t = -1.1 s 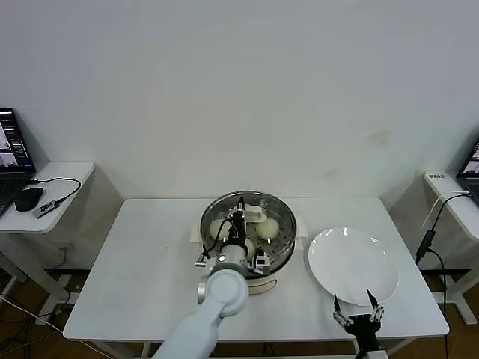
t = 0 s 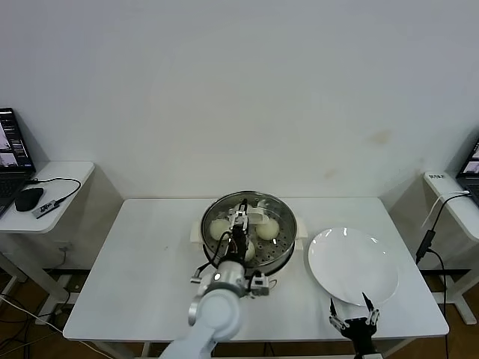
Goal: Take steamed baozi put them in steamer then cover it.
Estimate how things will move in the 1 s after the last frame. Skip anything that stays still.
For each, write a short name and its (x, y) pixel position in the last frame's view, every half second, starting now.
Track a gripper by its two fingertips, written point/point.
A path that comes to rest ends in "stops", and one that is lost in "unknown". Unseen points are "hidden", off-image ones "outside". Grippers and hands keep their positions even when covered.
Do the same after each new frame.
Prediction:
robot's left gripper: (247, 199)/(250, 216) (220, 209)/(237, 231) (148, 246)/(184, 254)

